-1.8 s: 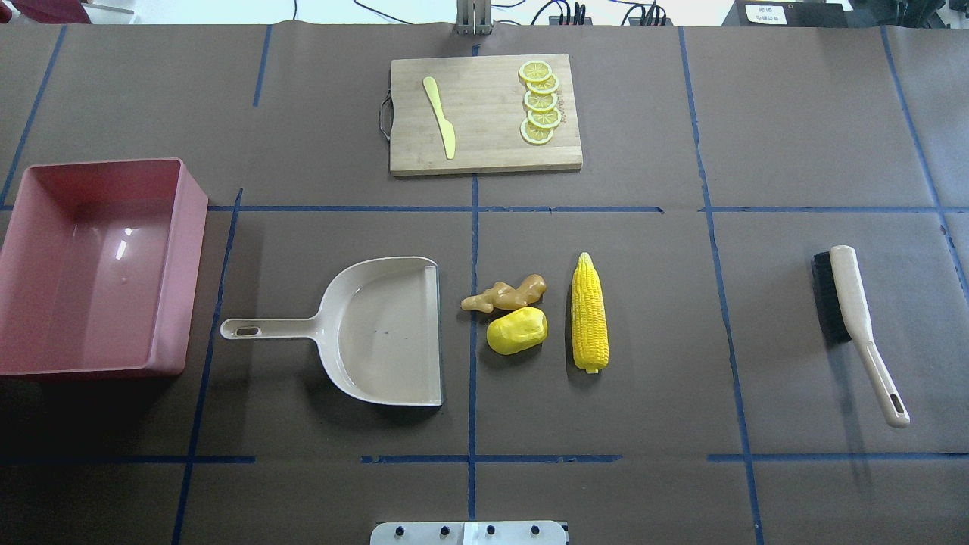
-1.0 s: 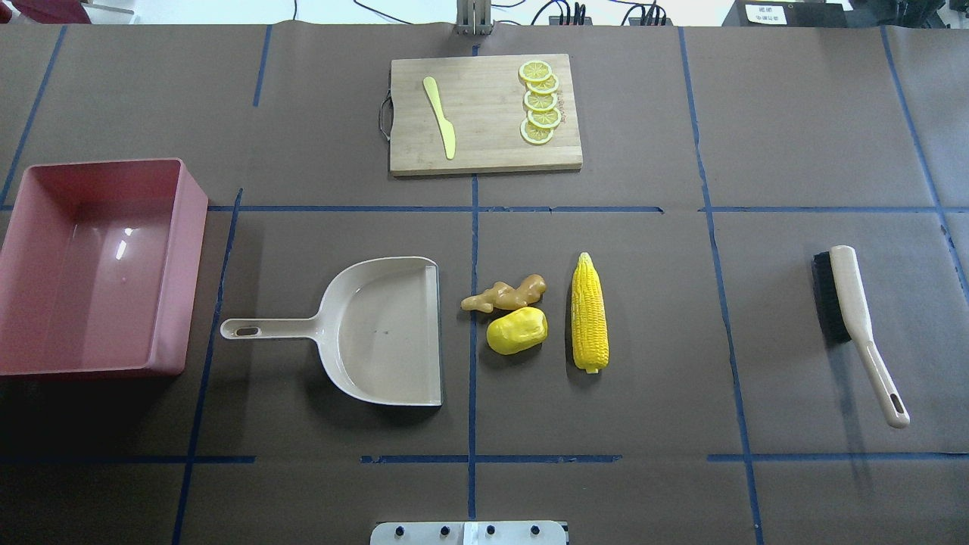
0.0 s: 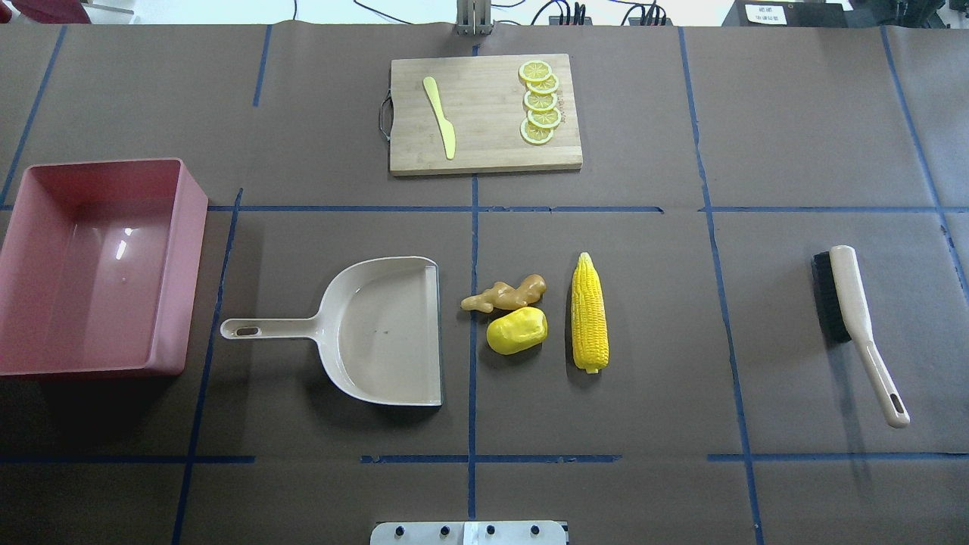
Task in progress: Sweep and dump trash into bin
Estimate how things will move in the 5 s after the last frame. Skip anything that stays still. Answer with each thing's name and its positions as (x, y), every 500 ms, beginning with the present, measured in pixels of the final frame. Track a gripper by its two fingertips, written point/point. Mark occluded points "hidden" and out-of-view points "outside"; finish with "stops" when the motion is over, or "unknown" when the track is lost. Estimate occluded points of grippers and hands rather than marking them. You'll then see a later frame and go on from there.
white hand brush with black bristles: (854, 321) (854, 321) (854, 321) (854, 321) (854, 321) (854, 321) (854, 321) (854, 321) (860, 323) (860, 312) (847, 291)
robot's left gripper: outside outside (16, 135)/(55, 173) (97, 144)/(129, 189) (147, 162)/(175, 208) (153, 165)/(181, 210) (155, 163)/(182, 209) (156, 162)/(183, 209) (172, 174)/(197, 221) (208, 209)/(220, 264) (244, 245)/(247, 305)
robot's right gripper: outside outside outside outside (891, 298)/(951, 304) (839, 340)/(898, 346) (834, 355)/(891, 360) (846, 368)/(874, 371) (854, 373)/(870, 374) (853, 362)/(869, 365) (838, 345)/(855, 347)

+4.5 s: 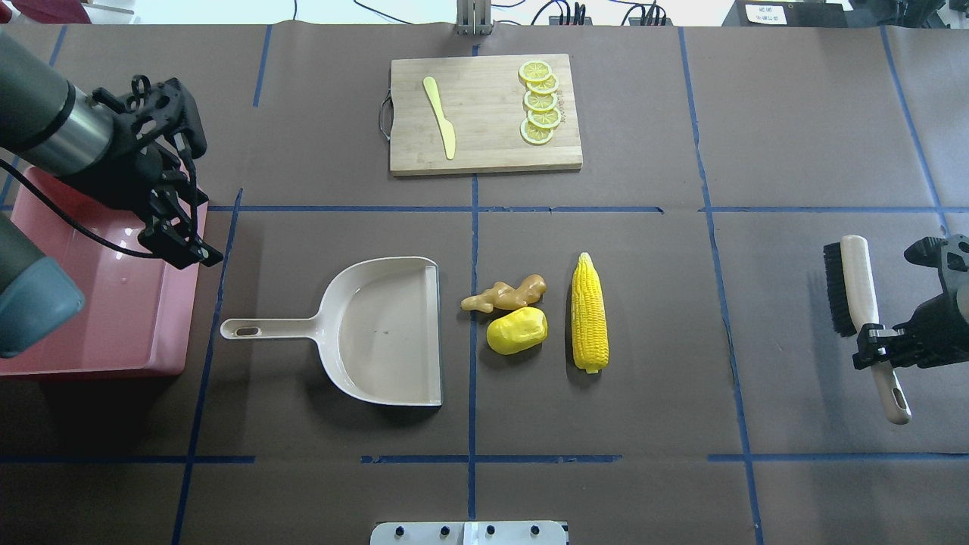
beige dustpan: (368, 330) (368, 330) (368, 330) (368, 330) (368, 330) (368, 330) (368, 332) (365, 321) (367, 299) (372, 289) (374, 303)
white hand brush with black bristles: (862, 313) (848, 293) (828, 278) (810, 266) (804, 265) (790, 267) (777, 271) (753, 278) (734, 285) (723, 291) (707, 295)
robot's left gripper: (205, 206)/(218, 260) (241, 241)/(245, 301) (259, 282)/(258, 342) (273, 314)/(269, 373) (276, 324)/(272, 382) (275, 328)/(272, 377) (275, 339)/(274, 358) (269, 327)/(268, 346) (265, 303)/(266, 322) (269, 285)/(269, 305) (275, 298)/(275, 318)
robot's right gripper: (853, 364)/(870, 366) (841, 347)/(857, 349) (812, 327)/(830, 329) (800, 320)/(818, 323) (793, 319)/(811, 322) (775, 322)/(793, 325) (769, 323)/(786, 326) (740, 331)/(758, 333) (725, 338)/(743, 340) (715, 345)/(733, 347) (700, 345)/(718, 347)

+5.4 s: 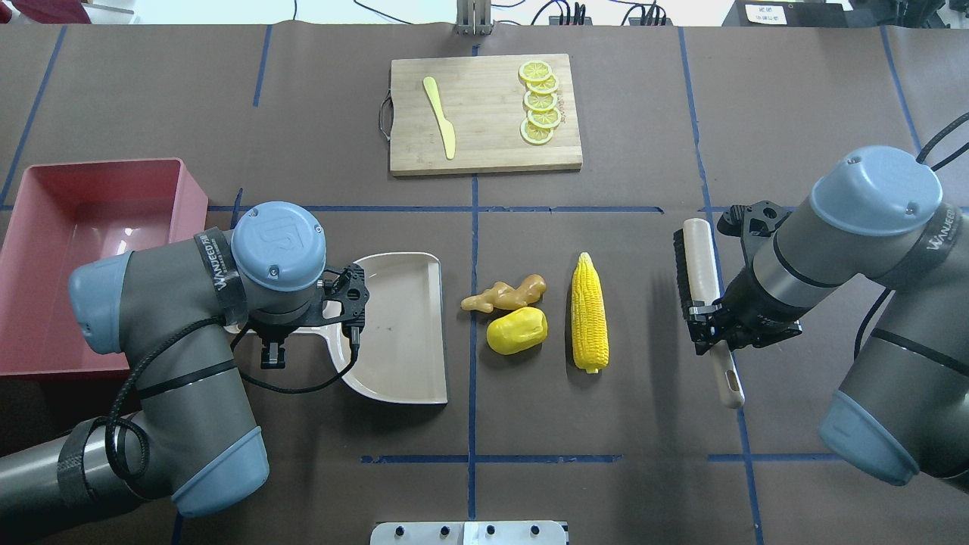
beige dustpan: (375, 329) (380, 334) (383, 338) (382, 339) (384, 339) (391, 337) (397, 336) (401, 335) (403, 335) (408, 335) (413, 333)
white hand brush with black bristles: (704, 300) (679, 317) (656, 334) (632, 344) (599, 348) (567, 350) (533, 353) (494, 357) (471, 358) (454, 359) (452, 353)
brown ginger root: (506, 295) (506, 295) (506, 295) (506, 295) (499, 296) (480, 299) (458, 301) (417, 299) (403, 306) stops
lumpy yellow toy potato: (516, 330) (516, 330) (516, 330) (516, 330) (508, 332) (484, 338) (461, 345) (435, 356) (414, 360) (402, 363) (403, 361)
yellow corn cob: (589, 315) (589, 315) (589, 315) (584, 314) (566, 314) (534, 317) (501, 320) (464, 324) (442, 327) (430, 329) (432, 328)
robot's left gripper: (274, 322)/(273, 342) (279, 332)/(278, 352) (280, 334)/(279, 354) (279, 336)/(278, 355) (277, 336)/(276, 356) (284, 335)/(282, 355) (292, 333)/(291, 352) (294, 332)/(293, 351) (294, 332)/(293, 352) (304, 330)/(304, 349) (313, 328)/(312, 347)
robot's right gripper: (697, 350)/(714, 352) (666, 359)/(684, 360) (653, 387)/(671, 387) (633, 396)/(651, 395) (595, 400)/(613, 398) (562, 402)/(579, 399) (535, 404)/(553, 401) (499, 408)/(516, 405) (474, 410)/(491, 407) (457, 410)/(475, 406) (451, 410)/(468, 406)

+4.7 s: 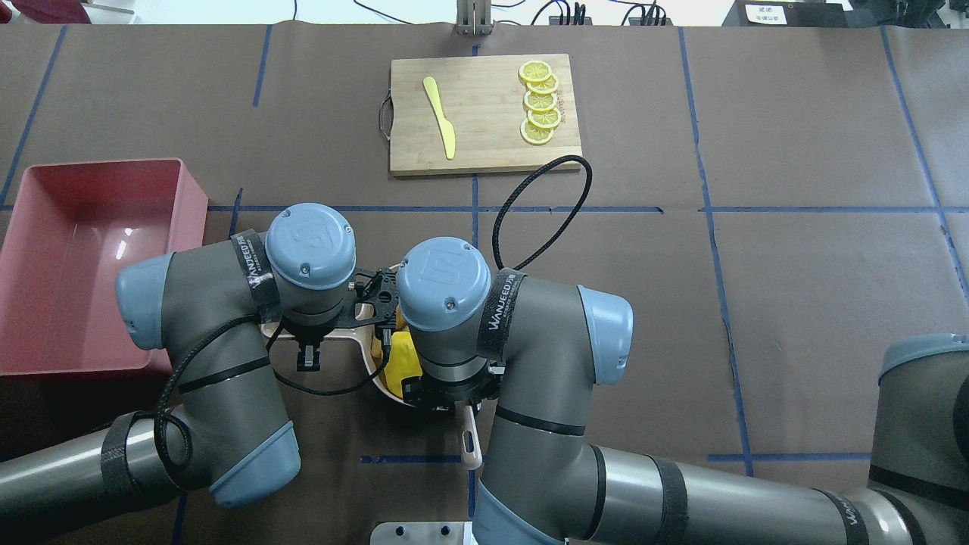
beige dustpan: (412, 335) (415, 332) (415, 332) (419, 333) (424, 326) (425, 309) (385, 291) (345, 274) (274, 261) (170, 253) (66, 245)
white hand brush with black bristles: (451, 359) (453, 348) (460, 324) (491, 297) (528, 268) (561, 245) (586, 230) (610, 214) (662, 207) (745, 210) (828, 213)
brown ginger root: (400, 310) (400, 308) (400, 307) (407, 310) (409, 304) (409, 288) (369, 270) (328, 252) (258, 237) (156, 227) (54, 217)
lumpy yellow toy potato: (403, 362) (404, 360) (406, 360) (416, 364) (418, 357) (419, 341) (380, 328) (340, 315) (267, 304) (157, 295) (48, 286)
yellow corn cob: (431, 329) (433, 327) (437, 328) (450, 333) (453, 325) (454, 307) (418, 290) (382, 272) (313, 260) (209, 252) (105, 244)
robot's left gripper: (310, 329)/(309, 348) (314, 327)/(313, 346) (314, 328)/(313, 347) (327, 336)/(326, 354) (331, 334)/(330, 352) (329, 319)/(328, 337) (307, 282)/(307, 301) (255, 287)/(255, 308) (159, 283)/(157, 306) (44, 261)/(38, 285) outside
robot's right gripper: (453, 410)/(470, 407) (452, 403)/(470, 400) (459, 379)/(477, 376) (489, 355)/(507, 353) (528, 325)/(547, 324) (557, 306)/(575, 305) (579, 290)/(598, 290) (598, 279)/(617, 279) (628, 258)/(647, 258) (721, 255)/(740, 254) (833, 274)/(852, 270)

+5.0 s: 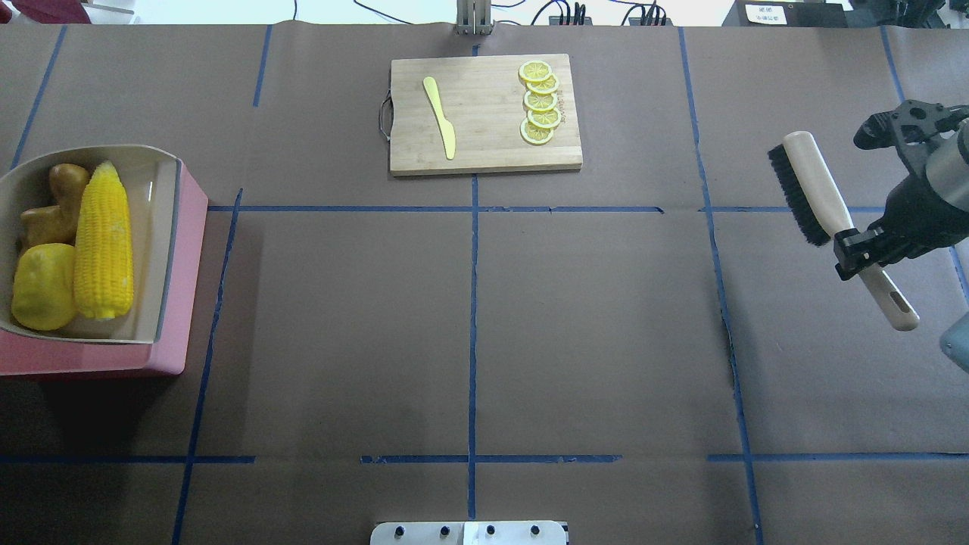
beige dustpan: (64, 245) (31, 233) (0, 221) (0, 212) (0, 198) (0, 194) (0, 200) (0, 206) (5, 203) (10, 200) (30, 194)
white hand brush with black bristles: (830, 213) (865, 219) (898, 224) (900, 231) (904, 237) (904, 240) (901, 242) (898, 244) (902, 250) (906, 256) (883, 269)
brown ginger root: (51, 216) hidden hidden hidden hidden hidden hidden (139, 231) (136, 223) (133, 214) (132, 210)
lumpy yellow toy potato: (45, 286) hidden hidden hidden hidden hidden hidden (107, 309) (120, 311) (134, 314) (141, 315)
yellow corn cob: (103, 244) (50, 226) (0, 209) hidden hidden hidden hidden (165, 251) stops
robot's right gripper: (835, 274)/(854, 270) (899, 282)/(918, 278) (918, 285)/(936, 280) (921, 293)/(939, 288) (924, 296)/(942, 292) (924, 300)/(942, 296) (921, 301)/(938, 297) (919, 302)/(937, 298) (918, 301)/(935, 297) (920, 315)/(937, 313) (884, 322)/(901, 323)

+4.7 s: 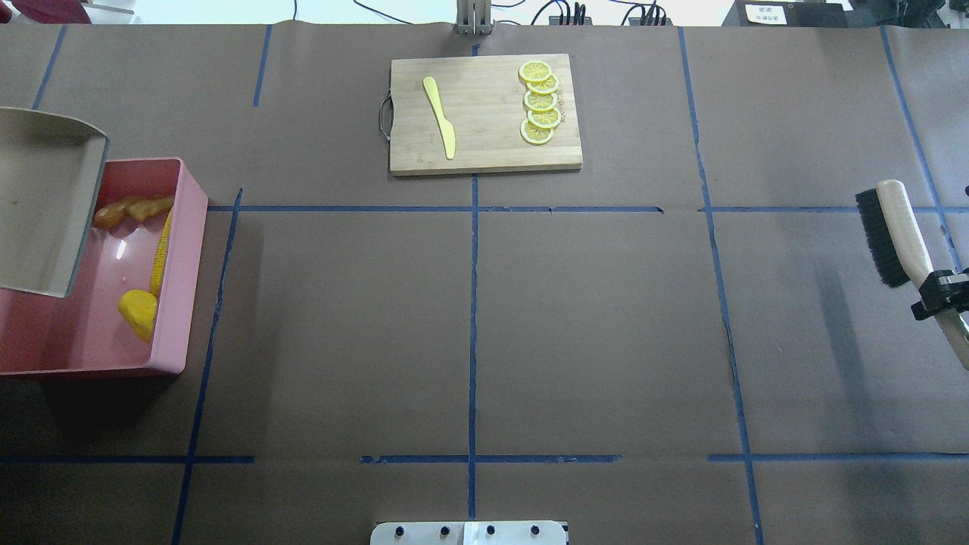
beige dustpan: (12, 198) (46, 190) (55, 180) (62, 178) (83, 192) (143, 211) (205, 236) (266, 265) (327, 293) (364, 302) (379, 293)
white hand brush with black bristles: (908, 259) (861, 278) (850, 293) (850, 306) (851, 314) (839, 317) stops
robot's left gripper: outside outside outside outside outside (30, 225)/(25, 246) (109, 258)/(103, 279) (184, 279)/(180, 299) (236, 290)/(233, 310) (263, 295)/(261, 314) (284, 287)/(282, 306)
robot's right gripper: (912, 316)/(929, 315) (860, 331)/(876, 332) (834, 344)/(851, 345) (846, 356)/(863, 358) (847, 365)/(864, 366) (838, 362)/(874, 365) (834, 337)/(896, 344) (866, 289)/(929, 301) (877, 276)/(940, 289) stops

